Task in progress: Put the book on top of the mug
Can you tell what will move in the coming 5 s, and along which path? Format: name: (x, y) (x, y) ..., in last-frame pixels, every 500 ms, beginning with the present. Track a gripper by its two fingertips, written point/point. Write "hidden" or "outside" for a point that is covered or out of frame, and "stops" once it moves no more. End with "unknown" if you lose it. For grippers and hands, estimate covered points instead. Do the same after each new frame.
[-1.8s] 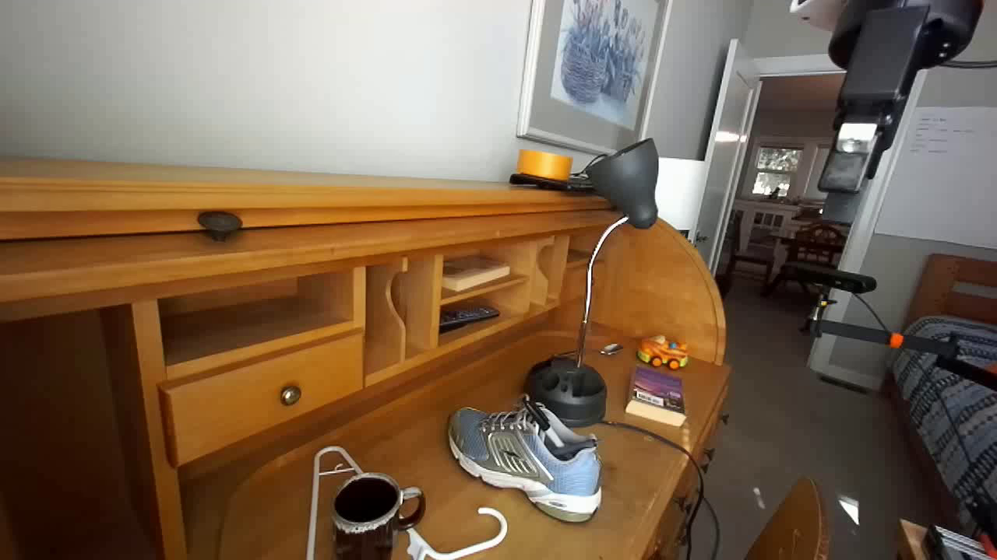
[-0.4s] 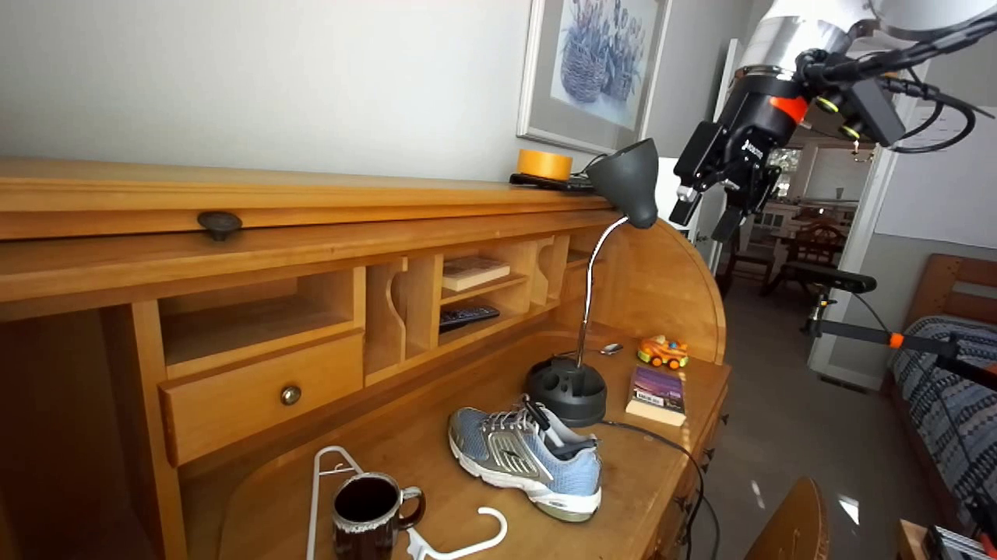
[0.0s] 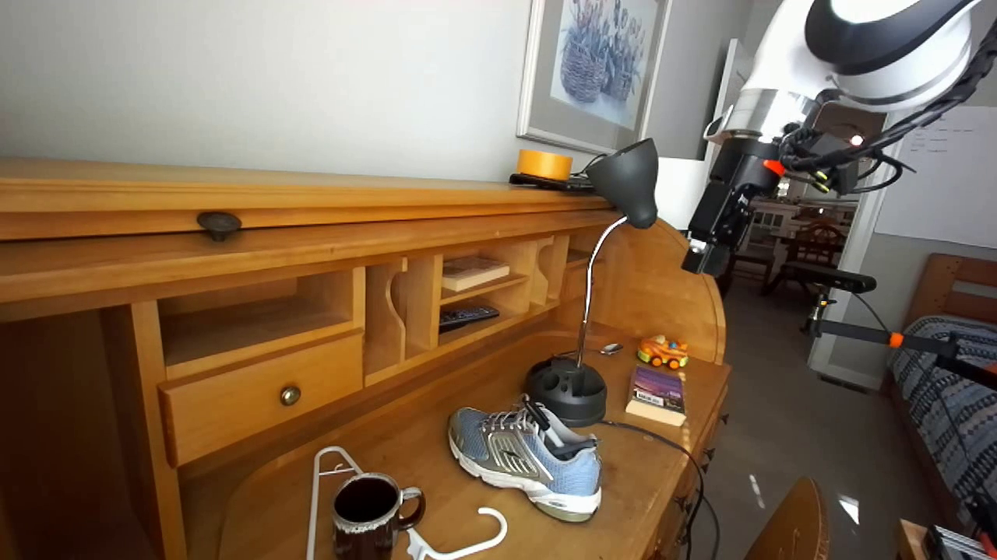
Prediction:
gripper: (710, 276)/(692, 275) (707, 308)/(690, 312) (710, 319)/(691, 327) (715, 330)/(693, 341) (706, 360)/(682, 373) (685, 372)/(660, 388) (672, 376)/(648, 392) (657, 378)/(633, 393) (655, 385)/(631, 401) (648, 388)/(635, 397) (647, 387)/(643, 390)

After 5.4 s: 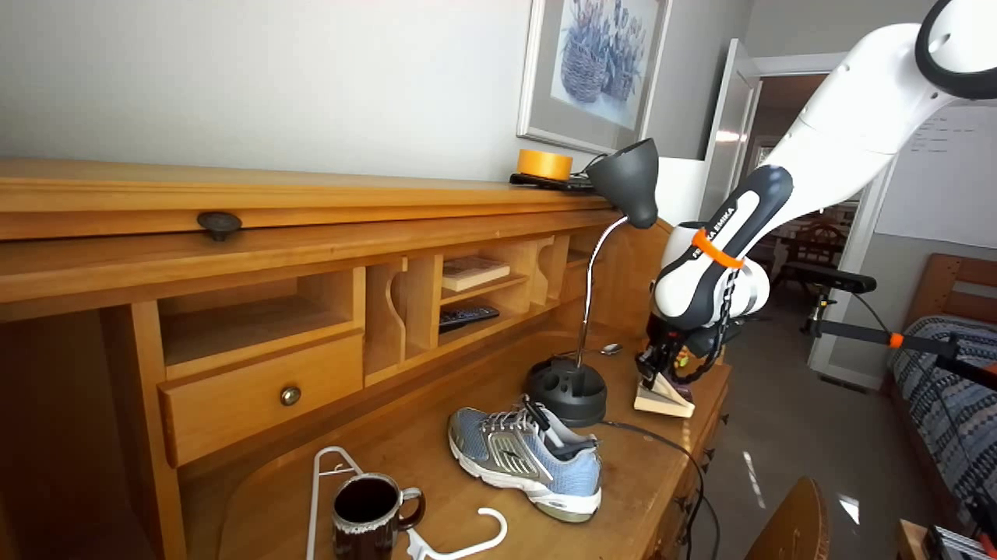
purple paperback book: (664, 390) (669, 382) (671, 375) (669, 368) (667, 360) (635, 360) (603, 362) (581, 366) (563, 389) (546, 422) (539, 438)
gripper: (652, 383)/(649, 385) (659, 366)/(656, 368) (666, 351)/(663, 353) (673, 339)/(669, 340) (664, 322)/(660, 323) (629, 310)/(625, 311) (589, 302)/(585, 303) (561, 290)/(558, 292) (539, 297)/(536, 299) (514, 327)/(512, 330) (512, 340)/(511, 342)

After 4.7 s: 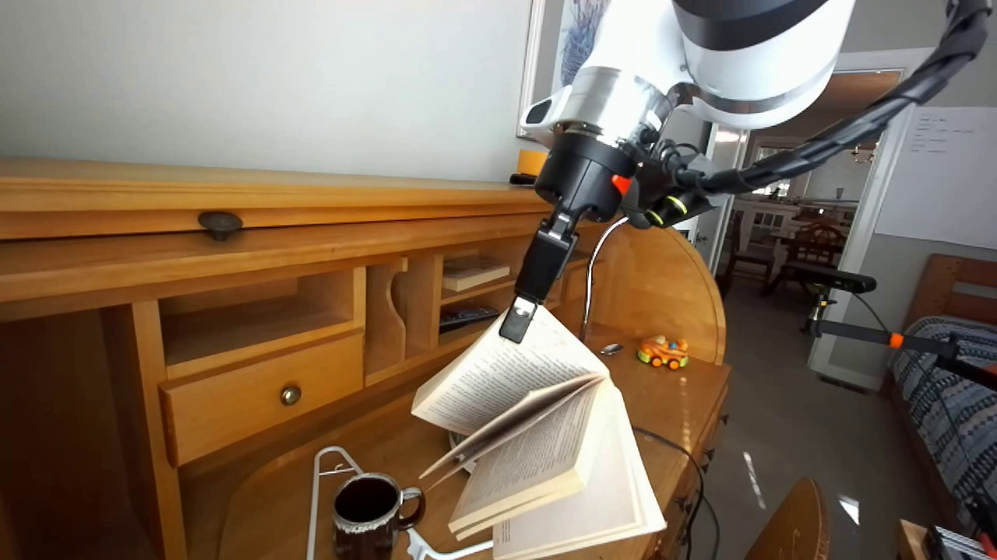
purple paperback book: (537, 437) (540, 438) (539, 439) (507, 438) (441, 428) (408, 435) (384, 440) (362, 445) (377, 448) (383, 452) (389, 468)
gripper: (512, 337)/(511, 340) (512, 340)/(511, 342) (512, 340)/(511, 342) (485, 337)/(485, 340) (432, 332)/(431, 337) (396, 335)/(396, 341) (381, 337)/(381, 344) (381, 350)/(382, 357) (393, 355)/(394, 363) (398, 364)/(400, 372) (407, 396)/(409, 405)

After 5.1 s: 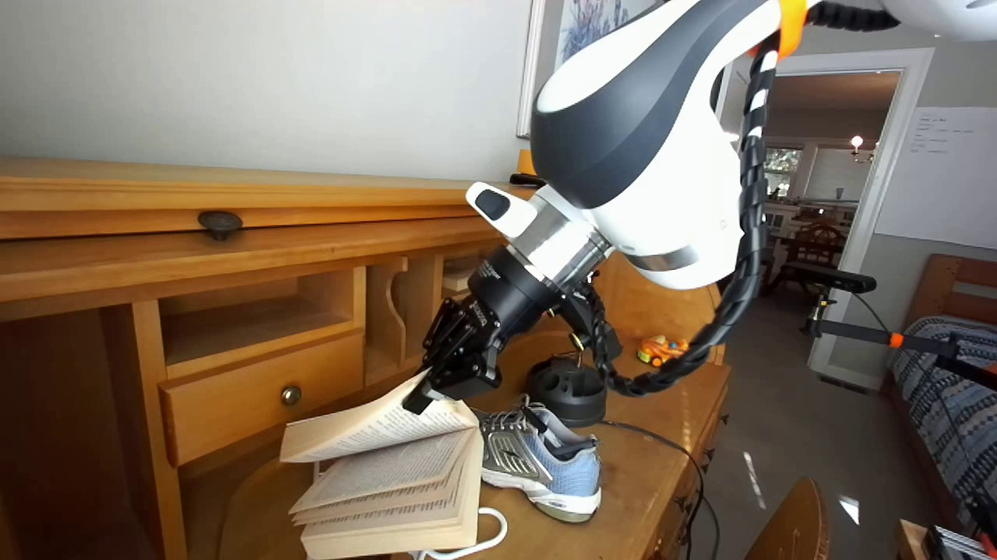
purple paperback book: (389, 470) (393, 476) (397, 481) (399, 487) (382, 494) (367, 499) (362, 499) (357, 499) stops
gripper: (409, 400)/(411, 409) (415, 413)/(418, 422) (425, 426)/(428, 435) (425, 445)/(427, 455) (407, 457)/(409, 467) (391, 467)/(394, 478) (385, 470)/(388, 481) (382, 480)/(385, 491) (379, 477)/(381, 488) (375, 477)/(378, 488) (374, 475)/(380, 500)

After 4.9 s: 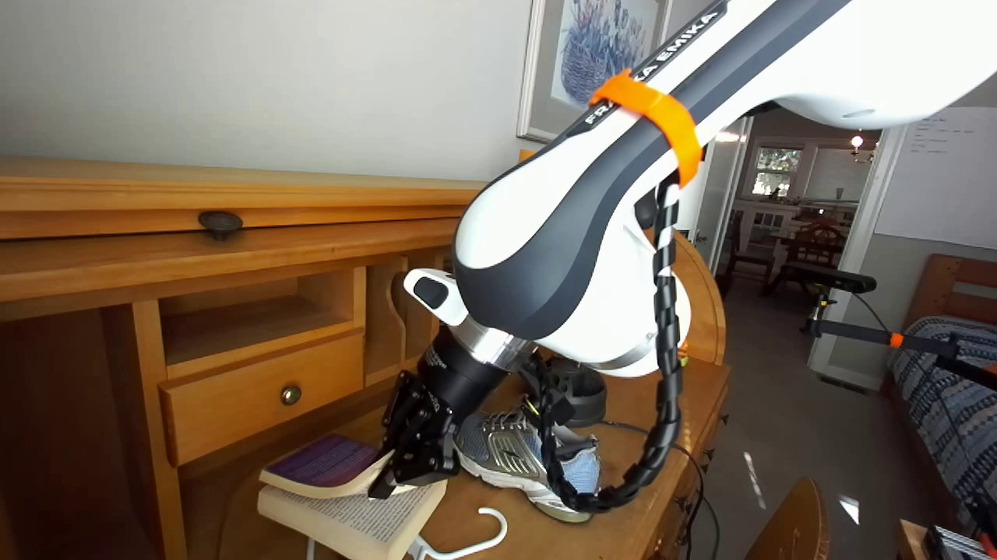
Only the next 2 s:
gripper: (375, 479)/(378, 493) (374, 454)/(385, 508) (368, 447)/(381, 520) (392, 423)/(385, 487) (442, 406)/(420, 460)

